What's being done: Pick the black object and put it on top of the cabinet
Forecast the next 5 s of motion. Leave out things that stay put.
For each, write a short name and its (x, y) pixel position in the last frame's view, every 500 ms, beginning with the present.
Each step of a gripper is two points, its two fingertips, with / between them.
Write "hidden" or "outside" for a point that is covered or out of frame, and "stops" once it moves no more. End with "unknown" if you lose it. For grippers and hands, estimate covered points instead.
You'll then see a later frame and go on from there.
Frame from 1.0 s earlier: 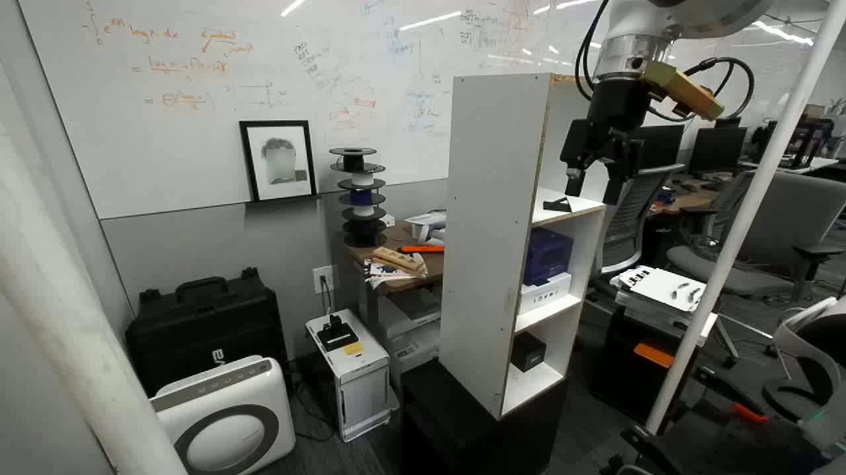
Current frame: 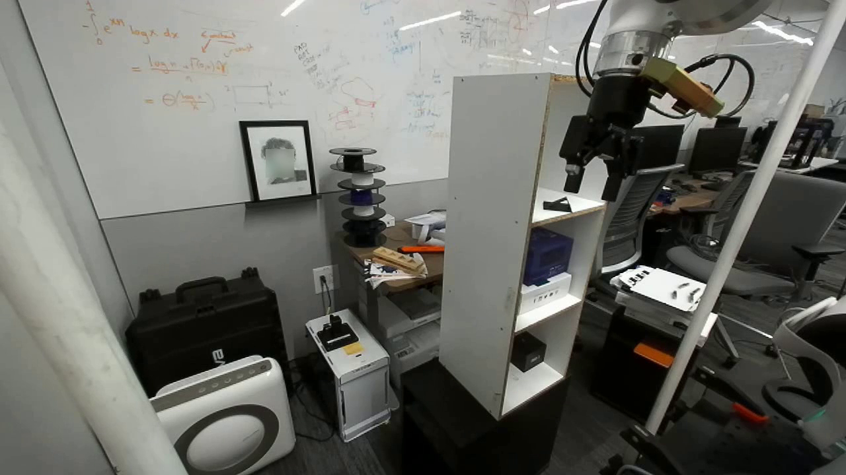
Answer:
small black angular object: (556, 205) (556, 205) (556, 205) (556, 205) (556, 205) (555, 204) (552, 203) (549, 202) (553, 206) (568, 215) (598, 200)
gripper: (607, 201)/(573, 194) (607, 201)/(573, 194) (621, 204)/(594, 204) (658, 194)/(644, 199) (644, 189)/(627, 197) (606, 202)/(587, 209) (582, 203)/(561, 208) (563, 204)/(552, 206) (557, 206)/(549, 207) (574, 218)/(566, 219) (619, 211)/(609, 211)

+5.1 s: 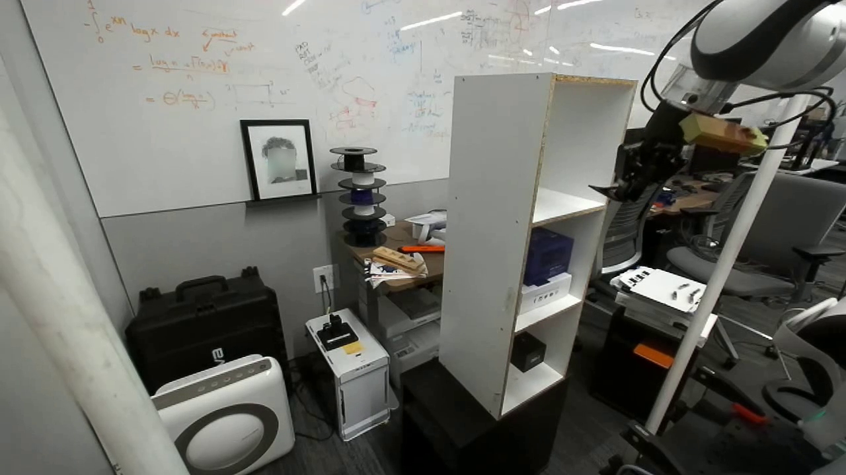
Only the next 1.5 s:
small black angular object: (608, 193) (666, 99) (660, 49) (613, 55)
gripper: (630, 199)/(619, 198) (686, 109)/(673, 105) (686, 42)/(673, 37) (617, 72)/(606, 67)

